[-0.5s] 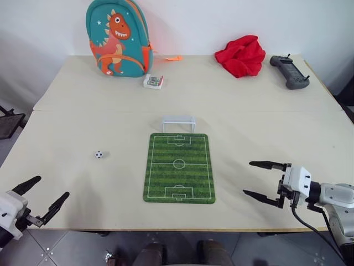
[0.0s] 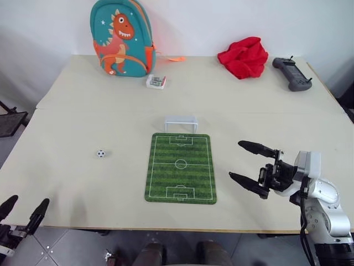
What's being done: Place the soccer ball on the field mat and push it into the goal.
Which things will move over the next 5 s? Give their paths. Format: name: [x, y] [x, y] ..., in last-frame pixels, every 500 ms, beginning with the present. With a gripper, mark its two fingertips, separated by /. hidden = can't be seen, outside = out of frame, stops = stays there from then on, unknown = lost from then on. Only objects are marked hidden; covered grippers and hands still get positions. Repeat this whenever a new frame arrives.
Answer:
small soccer ball: [101, 154] [100, 154] [99, 154] [113, 158] [162, 179] [177, 190] [182, 193] [183, 192] [183, 192] [183, 192] [184, 175]
left gripper: [17, 196]/[48, 199] [48, 178]/[70, 181] [78, 161]/[91, 163] [113, 154]/[119, 158] [166, 173]/[167, 183] [182, 185]/[183, 195] [187, 188]/[188, 199] [189, 182]/[190, 202] [173, 190]/[174, 204] [188, 207]/[189, 212] [190, 179]/[191, 183]
right gripper: [238, 143]/[229, 173] [237, 147]/[228, 178] [235, 151]/[227, 182] [236, 155]/[230, 186] [242, 166]/[243, 201] [243, 168]/[242, 201] [246, 169]/[244, 203] [246, 169]/[245, 202] [247, 165]/[244, 198] [254, 172]/[251, 205] [255, 176]/[249, 207]

